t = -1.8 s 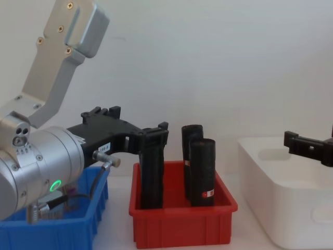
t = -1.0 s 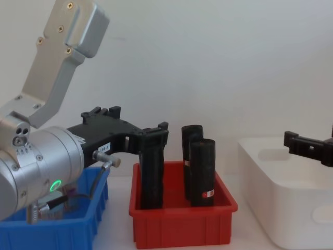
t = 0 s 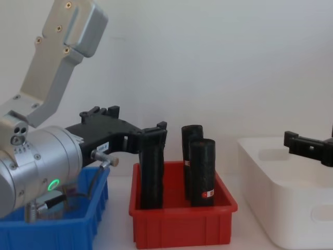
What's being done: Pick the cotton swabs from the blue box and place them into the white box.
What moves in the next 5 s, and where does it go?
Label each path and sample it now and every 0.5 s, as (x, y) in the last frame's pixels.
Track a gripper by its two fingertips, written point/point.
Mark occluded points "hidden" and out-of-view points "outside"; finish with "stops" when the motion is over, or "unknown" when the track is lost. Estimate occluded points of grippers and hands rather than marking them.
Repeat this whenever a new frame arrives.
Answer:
clear swab jar with blue lid: (48, 214) (48, 214) (48, 214) (48, 214) (48, 214) (49, 213) (51, 213) (53, 206) (63, 178) (89, 148) (121, 131)
left gripper: (162, 130)/(114, 113) (129, 143)/(82, 130) (95, 157)/(51, 148) (79, 172)/(35, 165) (69, 187)/(26, 181) (69, 196)/(29, 190) (66, 199)/(37, 195) (65, 193)/(40, 188) (78, 162)/(51, 156) (103, 130)/(77, 123) (134, 111)/(109, 106)

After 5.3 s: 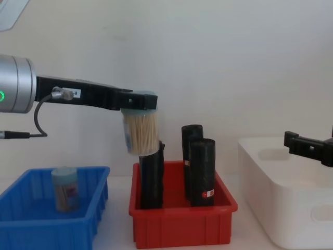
clear swab jar with blue lid: (140, 123) (149, 121) (157, 119) (157, 119) (158, 118) (158, 118) (158, 118) (157, 117) (166, 114) (181, 109) (195, 103)
left gripper: (153, 102)/(129, 97) (162, 99)/(138, 94) (170, 95)/(146, 91) (171, 95)/(147, 90) (171, 95)/(147, 90) (172, 95)/(148, 90) (171, 95)/(147, 90) (171, 94)/(147, 89) (172, 95)/(146, 89) (173, 95)/(144, 88) (175, 96)/(143, 88)
right gripper: (288, 139)/(332, 130) (271, 139)/(316, 128) (254, 139)/(299, 126) (223, 141)/(266, 125) (193, 143)/(233, 124) (162, 145)/(200, 123) (155, 143)/(188, 124) (147, 140)/(176, 125) (153, 135)/(179, 122) (167, 128)/(192, 117) (181, 122)/(205, 112)

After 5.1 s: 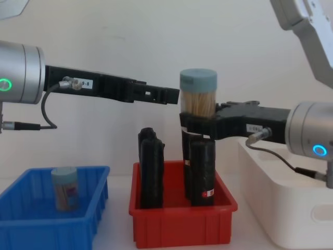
clear swab jar with blue lid: (198, 102) (248, 107) (298, 112) (320, 127) (321, 174) (325, 206) (328, 213) stops
left gripper: (175, 96)/(143, 88) (175, 96)/(143, 88) (175, 96)/(143, 88) (175, 96)/(143, 88) (175, 96)/(143, 88) (175, 96)/(143, 88) (175, 96)/(143, 88) (175, 96)/(143, 88) (175, 105)/(139, 94) (173, 116)/(135, 102) (171, 125)/(128, 109)
right gripper: (184, 120)/(208, 111) (233, 124)/(258, 115) (283, 128)/(309, 120) (306, 141)/(332, 134) (302, 154)/(332, 147) (298, 153)/(332, 147) (299, 141)/(332, 136) (303, 125)/(332, 120) (302, 126)/(332, 120) (299, 131)/(332, 124) (292, 137)/(332, 128)

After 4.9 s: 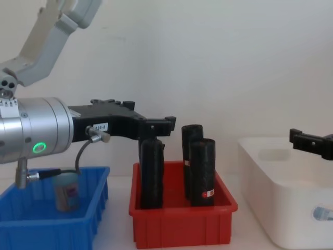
black bag roll with red label: (202, 173) (202, 173) (202, 173) (202, 173) (202, 173) (202, 173) (202, 173) (201, 173) (199, 173) (208, 158) (225, 133)
left gripper: (172, 124)/(130, 108) (167, 129)/(121, 112) (165, 130)/(117, 113) stops
right gripper: (293, 136)/(332, 128) (288, 139)/(332, 130) (288, 139)/(332, 130) (288, 139)/(332, 130) (279, 143)/(325, 132) (245, 154)/(285, 140) (213, 160)/(252, 144) (192, 164)/(226, 149) (188, 163)/(212, 153) (197, 147)/(217, 138) (215, 119)/(235, 111)

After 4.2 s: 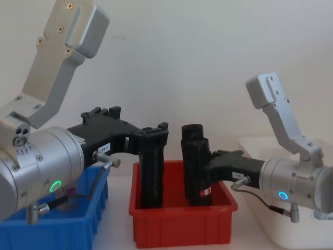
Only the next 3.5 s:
black bag roll with red label: (198, 173) (215, 148) (232, 123) (251, 103) (274, 113) (279, 155) (282, 191) (281, 199)
right gripper: (186, 163)/(206, 154) (204, 136)/(224, 127) (222, 108)/(242, 100) (242, 87)/(262, 79) (263, 91)/(285, 83) (262, 104)/(292, 96) (259, 111)/(297, 101) (258, 112)/(298, 102)

